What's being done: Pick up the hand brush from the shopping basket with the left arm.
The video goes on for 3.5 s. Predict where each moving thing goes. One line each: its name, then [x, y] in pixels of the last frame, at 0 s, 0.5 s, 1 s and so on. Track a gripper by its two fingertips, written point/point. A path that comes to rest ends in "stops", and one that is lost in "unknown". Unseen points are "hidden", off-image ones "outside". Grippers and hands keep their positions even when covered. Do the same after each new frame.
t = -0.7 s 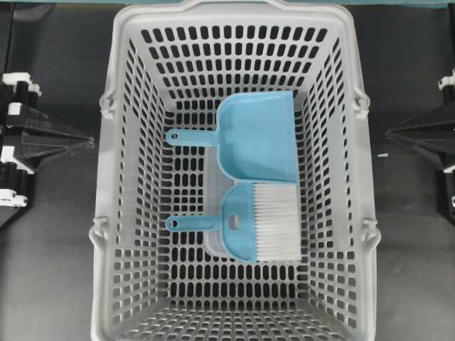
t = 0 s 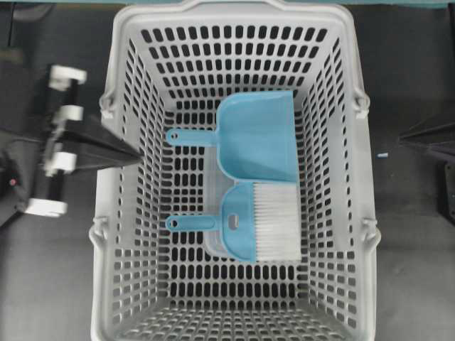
robot's left gripper: [143, 157]/[142, 163] [179, 179]/[178, 185] [191, 171]/[187, 228] [198, 196]/[195, 249] [193, 204]/[191, 252] [194, 200]/[193, 247] [193, 202]/[192, 246] [192, 221]/[191, 236]
robot's right gripper: [414, 153]/[413, 142] [416, 179]/[410, 125] [414, 188]/[405, 120] [410, 191]/[401, 124] [407, 195]/[399, 129] [406, 200]/[396, 136] [406, 204]/[396, 140] [405, 205]/[394, 143]

